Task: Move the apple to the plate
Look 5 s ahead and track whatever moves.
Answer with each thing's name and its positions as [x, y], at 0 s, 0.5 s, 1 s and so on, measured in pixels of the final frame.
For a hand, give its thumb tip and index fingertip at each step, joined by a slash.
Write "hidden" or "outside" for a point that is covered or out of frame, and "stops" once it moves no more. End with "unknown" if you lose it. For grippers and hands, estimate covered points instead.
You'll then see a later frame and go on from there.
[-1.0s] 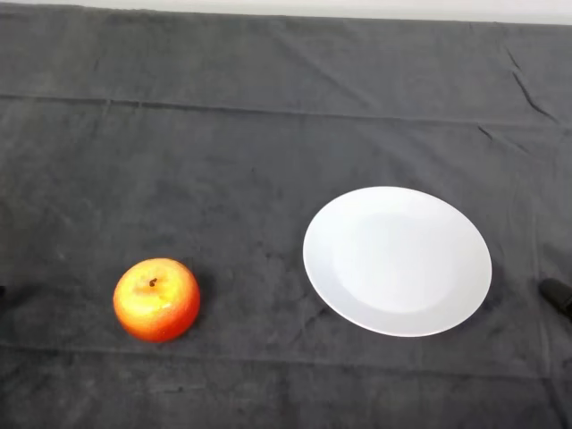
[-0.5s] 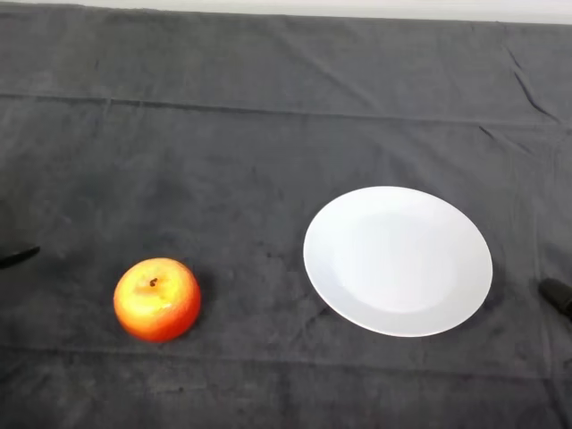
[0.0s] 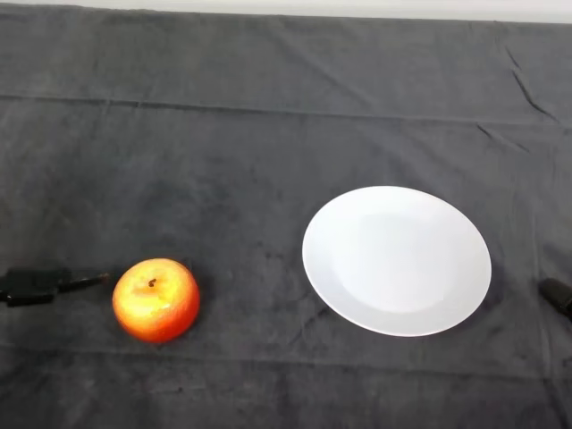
red and yellow apple: [157, 299] [157, 299] [157, 299] [157, 299] [159, 299] [164, 280] [183, 217] [202, 173] [265, 190] [316, 209] [361, 243]
left robot hand: [106, 277]/[0, 94] [147, 274]/[6, 83] [166, 313]/[52, 121] [181, 352]/[104, 161] [189, 361]/[126, 183] [197, 324]/[194, 231] [209, 265]/[215, 164] [230, 223]/[235, 119] [288, 240]/[299, 138] [336, 260]/[357, 162] [374, 293]/[406, 202]

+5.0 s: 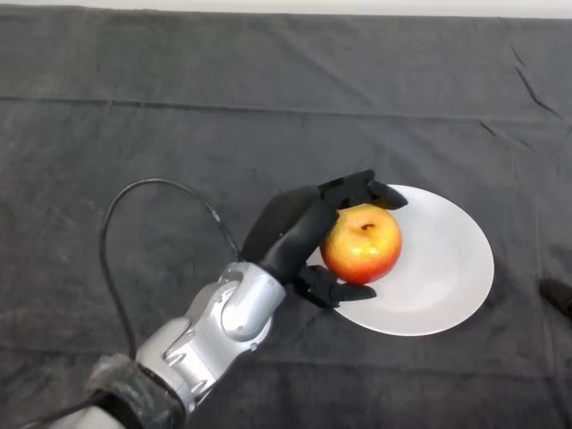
red and yellow apple: [361, 243] [379, 263] stops
left robot hand: [374, 293]/[406, 202] [388, 314]/[427, 228] [386, 319]/[421, 160] [341, 281]/[374, 79] [249, 263]/[223, 49] [152, 240]/[51, 31] outside outside outside outside outside

